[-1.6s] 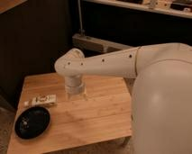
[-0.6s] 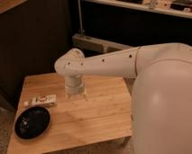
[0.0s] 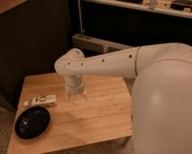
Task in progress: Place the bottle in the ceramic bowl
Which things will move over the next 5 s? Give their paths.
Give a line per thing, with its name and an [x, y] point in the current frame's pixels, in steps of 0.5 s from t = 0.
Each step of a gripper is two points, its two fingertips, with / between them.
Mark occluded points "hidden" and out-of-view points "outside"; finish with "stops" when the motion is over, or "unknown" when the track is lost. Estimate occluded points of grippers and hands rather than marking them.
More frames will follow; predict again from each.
robot's right gripper: [68, 100]/[86, 98] [68, 100]/[86, 98] [68, 100]/[86, 98] [68, 100]/[86, 98] [68, 100]/[86, 98] [68, 100]/[86, 98] [68, 100]/[86, 98] [68, 100]/[86, 98] [68, 93]/[85, 91] [63, 88]/[78, 83] [59, 93]/[72, 82]

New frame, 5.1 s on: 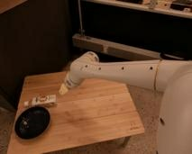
robot's right gripper: [59, 93]/[72, 82] [59, 92]/[71, 81] [57, 91]/[66, 76] [54, 88]/[57, 73] [53, 89]/[55, 73] [52, 87]/[53, 71] [49, 91]/[48, 75] [48, 98]/[46, 83] [47, 101]/[45, 86] [47, 104]/[46, 89] [50, 104]/[49, 90]

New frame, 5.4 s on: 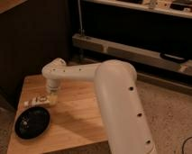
white labeled plastic bottle: [41, 101] [41, 101] [41, 101] [41, 102] [44, 98] [46, 93] [41, 93] [33, 102] [31, 112] [30, 120] [34, 121]
robot's right gripper: [50, 104]/[50, 91] [51, 105]/[51, 92] [51, 107]/[52, 94] [50, 104]/[51, 101] [55, 98]/[55, 97] [57, 93]/[57, 92] [54, 91]/[54, 90] [48, 98]/[48, 97] [46, 106]/[46, 105] [43, 114]/[42, 112] [47, 116]/[47, 114]

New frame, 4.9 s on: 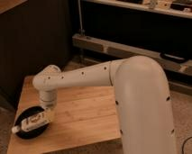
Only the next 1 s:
white labeled plastic bottle: [34, 122] [36, 120] [38, 119]
robot's right gripper: [46, 116]/[46, 114] [49, 119]/[48, 109] [49, 123]/[48, 104]

